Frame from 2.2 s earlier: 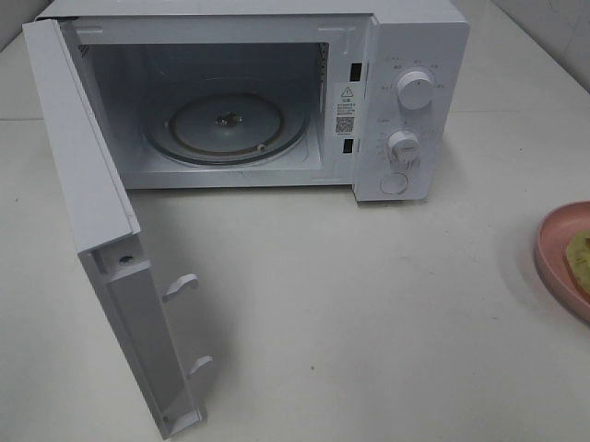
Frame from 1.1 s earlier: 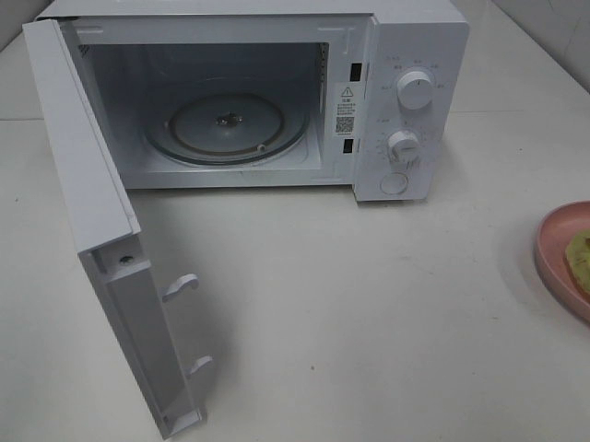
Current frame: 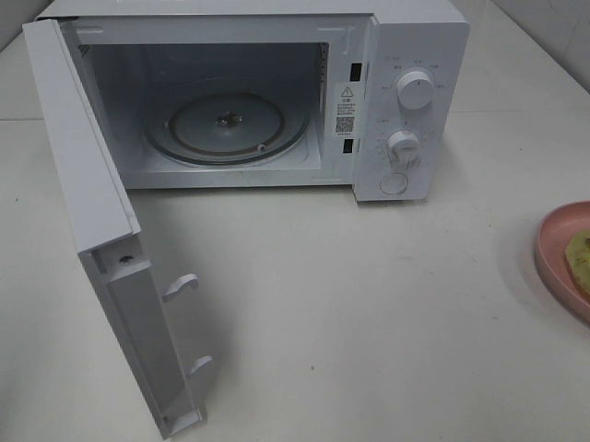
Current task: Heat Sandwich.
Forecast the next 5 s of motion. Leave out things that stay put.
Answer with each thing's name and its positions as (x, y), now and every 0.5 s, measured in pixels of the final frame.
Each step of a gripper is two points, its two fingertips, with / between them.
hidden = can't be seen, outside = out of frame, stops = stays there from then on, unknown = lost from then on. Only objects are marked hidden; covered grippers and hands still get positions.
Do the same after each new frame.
white microwave door: (110, 224) (110, 224) (110, 224) (110, 224) (113, 222) (138, 207) (185, 169) (208, 141) (212, 126) (213, 119) (213, 116)
black robot gripper: outside outside outside outside (39, 211)/(33, 162) (96, 216)/(87, 168) (164, 201)/(151, 153) (220, 175)/(200, 130) (275, 158)/(248, 117) (312, 136)/(281, 102) (337, 134)/(306, 102)

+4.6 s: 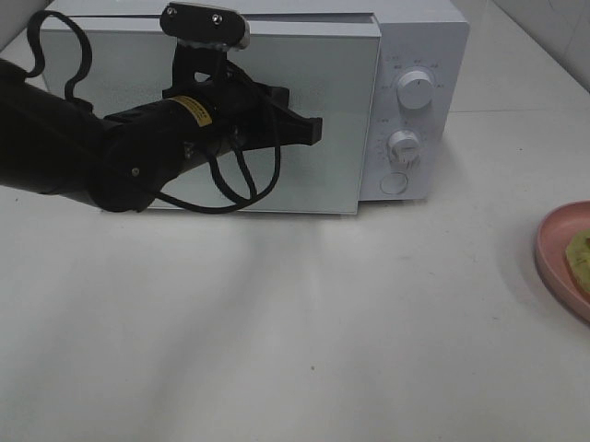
black robot gripper: (320, 130)/(289, 98) (343, 135)/(312, 103) (358, 136)/(326, 106) (358, 132)/(326, 103) (360, 125)/(327, 99) (377, 125)/(344, 103) (381, 159)/(350, 136) (329, 224)/(307, 191) (243, 269)/(233, 222) (120, 264)/(112, 208) (52, 253)/(44, 193)

